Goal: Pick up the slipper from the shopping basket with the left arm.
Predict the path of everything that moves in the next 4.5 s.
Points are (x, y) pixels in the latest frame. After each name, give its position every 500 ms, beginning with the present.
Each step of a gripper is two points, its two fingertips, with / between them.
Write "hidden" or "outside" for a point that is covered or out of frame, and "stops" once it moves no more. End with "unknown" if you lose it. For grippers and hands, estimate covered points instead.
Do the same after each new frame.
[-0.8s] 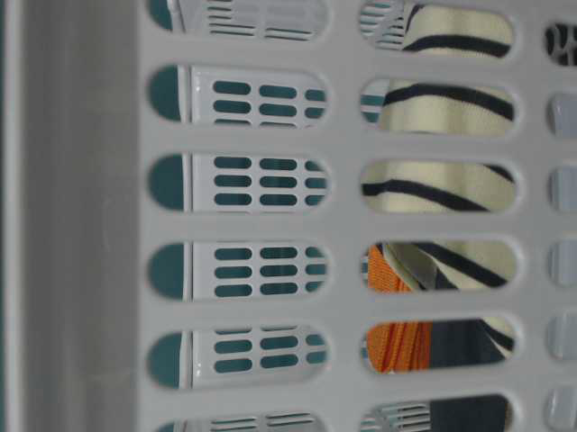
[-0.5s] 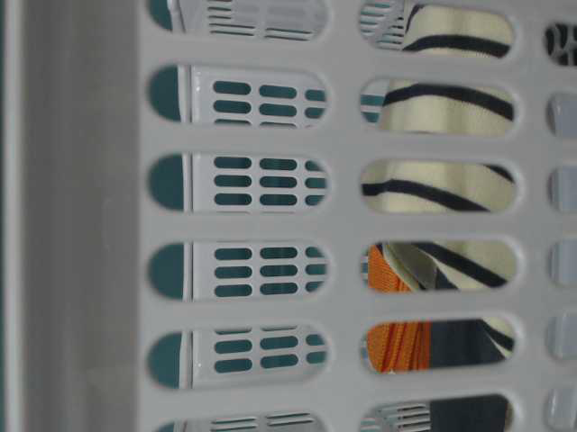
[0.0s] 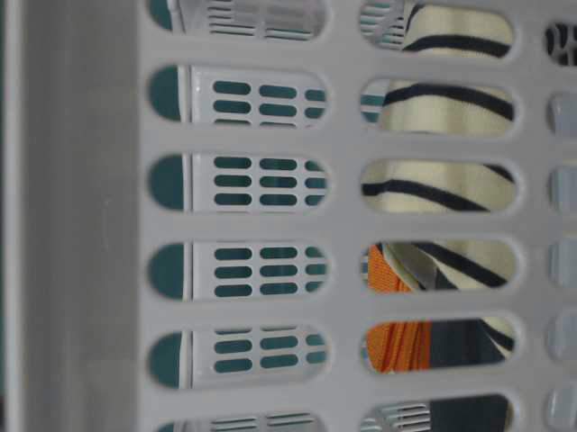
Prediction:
cream and navy striped slipper: (458, 225) (458, 225) (465, 226) (473, 225) (331, 225) (104, 215) (43, 208) (130, 233) (163, 236) (167, 232)
black and white gripper: outside (231, 246)/(216, 225) (415, 190)/(387, 158) (471, 174)/(460, 134) (318, 192)/(314, 173) (93, 188)/(89, 175) (30, 178)/(26, 166) (107, 203)/(102, 191) (134, 207)/(130, 195) (137, 203)/(133, 191)

